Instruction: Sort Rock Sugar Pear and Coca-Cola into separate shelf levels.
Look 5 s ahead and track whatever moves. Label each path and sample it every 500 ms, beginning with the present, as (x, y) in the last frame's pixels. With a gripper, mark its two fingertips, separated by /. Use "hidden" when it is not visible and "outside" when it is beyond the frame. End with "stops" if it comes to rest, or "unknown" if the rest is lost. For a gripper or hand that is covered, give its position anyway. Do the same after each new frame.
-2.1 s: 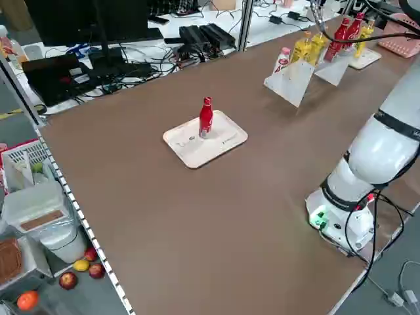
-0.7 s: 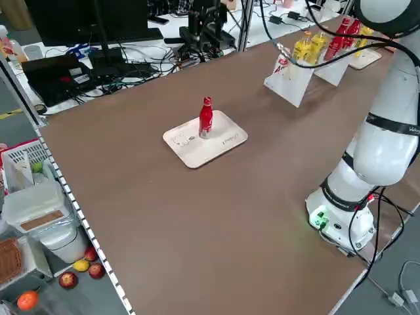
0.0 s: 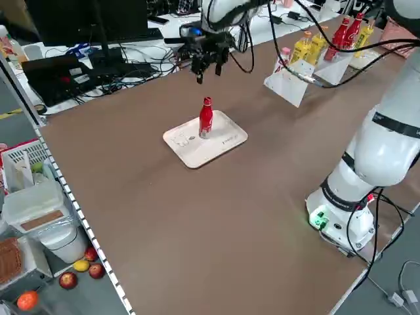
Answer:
red Coca-Cola bottle: (205, 119) (205, 119) (205, 120) (205, 120) (216, 109) (245, 81) (273, 52) (296, 36) (310, 38) (324, 39) (321, 43)
left gripper: (199, 83)/(219, 74) (199, 96)/(216, 88) (199, 107)/(214, 100) (201, 107)/(211, 103) (214, 96)/(222, 92) (244, 65)/(251, 62) (274, 35)/(280, 32) (298, 18)/(304, 15) (312, 21)/(318, 18) (326, 23)/(332, 20) (324, 26)/(330, 24)

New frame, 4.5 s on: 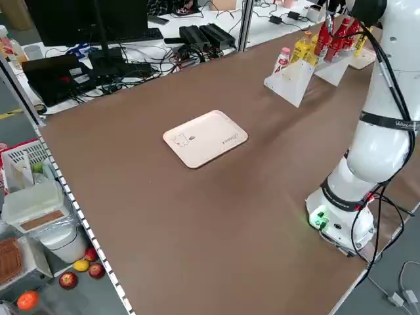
yellow pear drink bottle: (363, 39) (363, 39) (363, 39) (363, 39) hidden hidden hidden hidden hidden (334, 31) (332, 34)
left gripper: (326, 23)/(332, 20) (324, 26)/(330, 24) (322, 29)/(328, 26) (322, 28)/(332, 23) (320, 25)/(332, 20) (298, 21)/(312, 14) (271, 16)/(287, 8) outside outside outside outside

